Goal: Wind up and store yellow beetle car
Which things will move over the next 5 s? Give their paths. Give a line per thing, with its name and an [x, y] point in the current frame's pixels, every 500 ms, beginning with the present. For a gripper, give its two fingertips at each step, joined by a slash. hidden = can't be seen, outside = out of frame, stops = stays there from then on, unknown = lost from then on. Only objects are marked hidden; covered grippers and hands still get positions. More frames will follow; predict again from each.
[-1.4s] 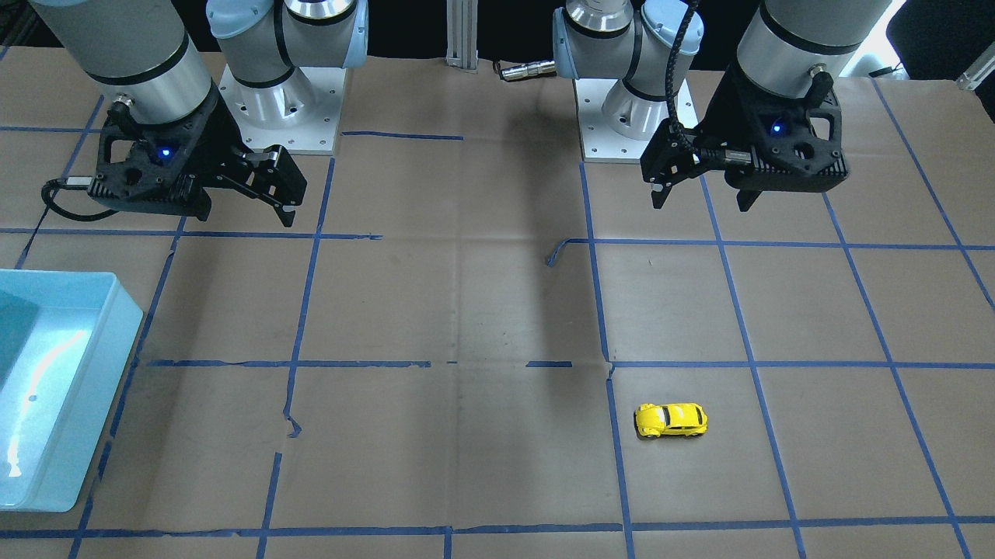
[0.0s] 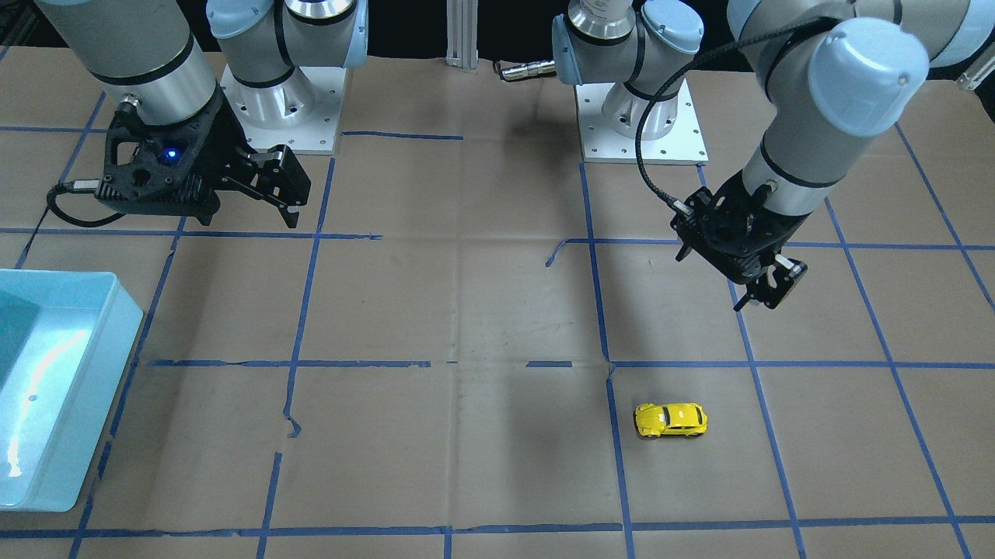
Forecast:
robot's left gripper: [736, 302]/[682, 258] [712, 389]/[681, 335] [695, 427]/[677, 371] [687, 441]/[673, 387] [681, 438]/[671, 393] [679, 428]/[674, 405] [676, 433]/[672, 410] [667, 432]/[664, 410] stops

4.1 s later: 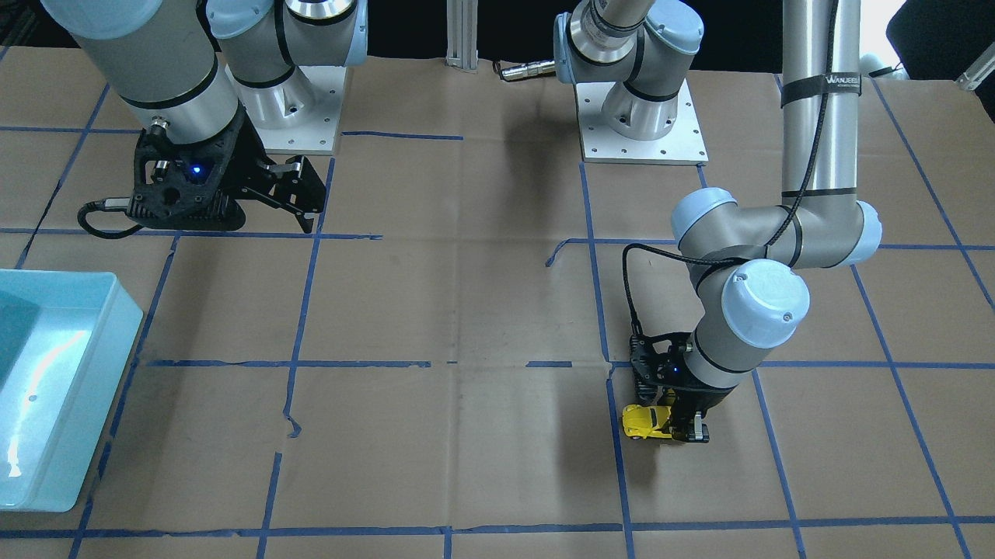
yellow beetle toy car: [658, 421] [659, 420] [660, 419] [664, 419] [667, 420] [669, 420] [672, 421] [674, 421] [677, 421] [682, 421] [687, 421]
robot's left gripper: [666, 431]/[662, 408] [669, 430]/[665, 408] [668, 429]/[664, 407] [671, 428]/[667, 406] [675, 430]/[671, 407] [677, 430]/[673, 407] [680, 430]/[676, 408] [681, 431]/[677, 408] [682, 431]/[678, 408] [691, 431]/[687, 408] [693, 431]/[690, 408]

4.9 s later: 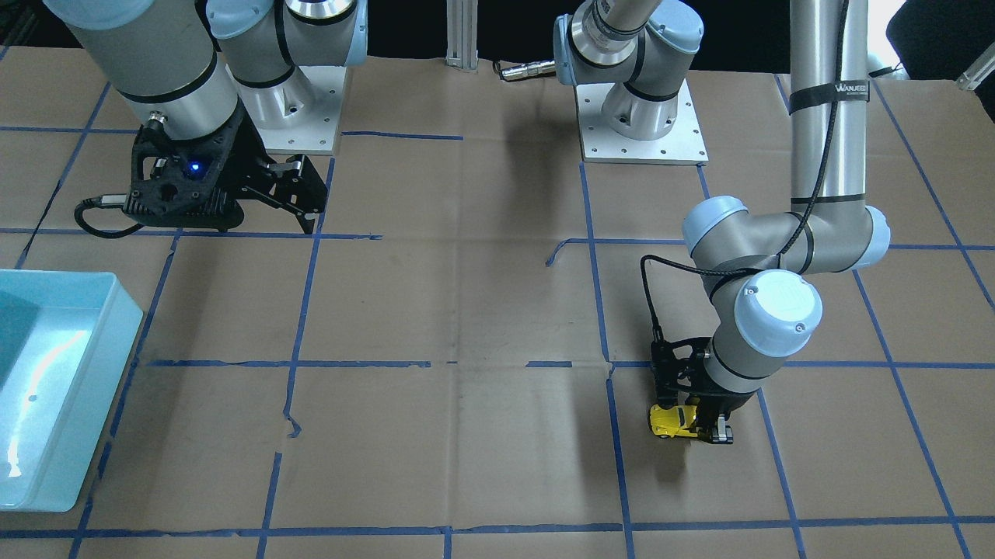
yellow beetle toy car: [686, 421] [694, 420] [702, 420] [710, 419] [713, 419] [719, 419] [726, 418] [727, 417] [713, 416] [623, 413] [515, 410]
robot's left gripper: [693, 431]/[689, 408] [705, 430]/[701, 408] [712, 431]/[707, 408] [716, 430]/[712, 408] [722, 430]/[717, 407] [723, 429]/[718, 407] [733, 428]/[729, 406] [739, 428]/[734, 406] [741, 430]/[732, 395] [731, 396]/[697, 341] [733, 300]/[663, 271]

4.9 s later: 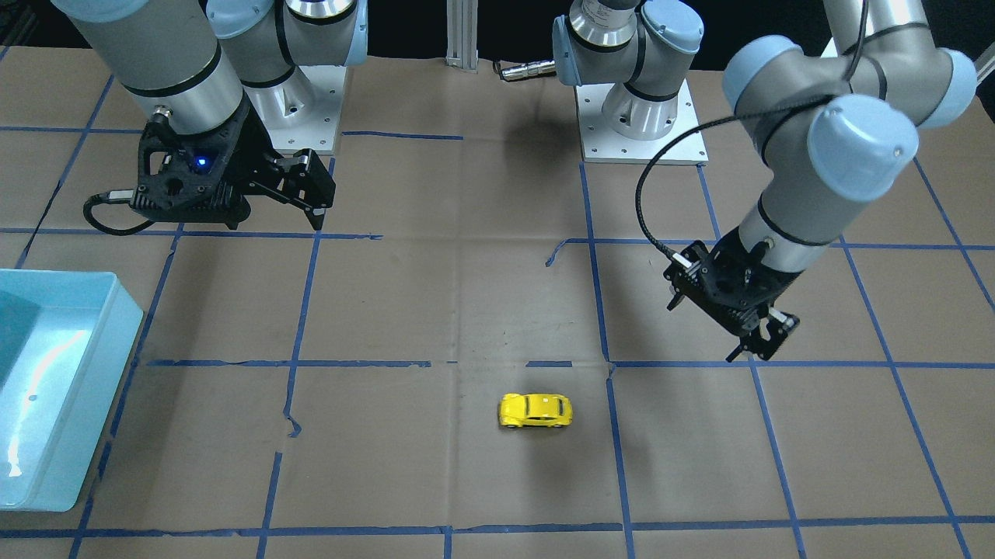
yellow beetle toy car: [535, 410] [403, 410] [275, 410] [271, 410] [267, 410] [264, 410] [264, 410] [264, 410] [250, 409] [228, 406] [139, 392]
robot's left gripper: [731, 315]/[665, 281] [718, 240]/[644, 225] [714, 215]/[639, 202] stops
robot's right gripper: [315, 224]/[237, 223] [312, 221]/[233, 235] [297, 217]/[235, 266] [233, 256]/[187, 317] [219, 322]/[188, 387] [247, 372]/[236, 435] [267, 382]/[260, 442] [268, 384]/[261, 440] [257, 398]/[253, 427] [220, 393]/[212, 425] [88, 363]/[66, 398]

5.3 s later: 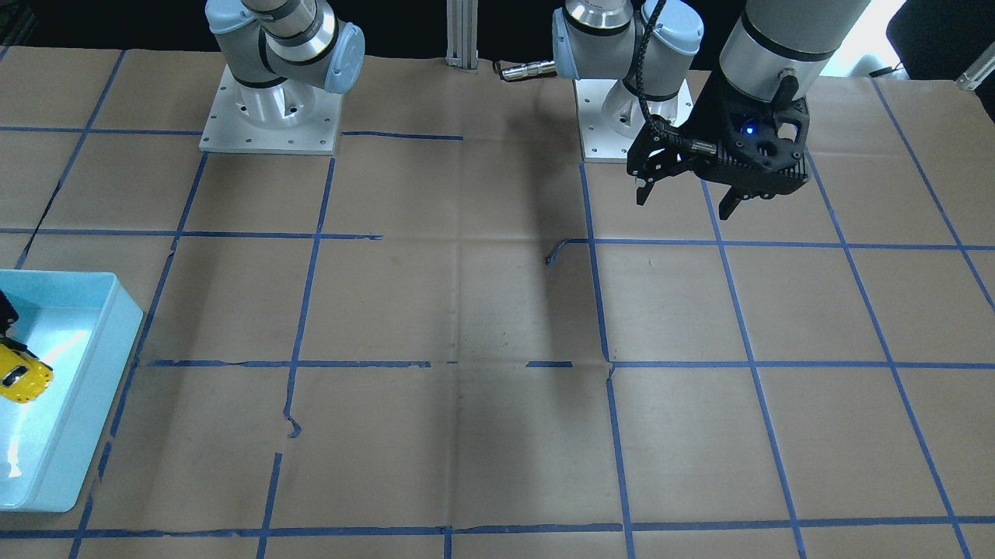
yellow beetle toy car: [14, 370] [10, 370] [7, 370] [3, 370] [15, 374] [28, 379] stops
robot's right gripper: [7, 349]/outside outside outside [0, 376]/outside [26, 375]/outside [16, 374]/outside outside [4, 285]/outside [176, 272]/[95, 249] [258, 261]/[177, 243] [292, 254]/[212, 240]

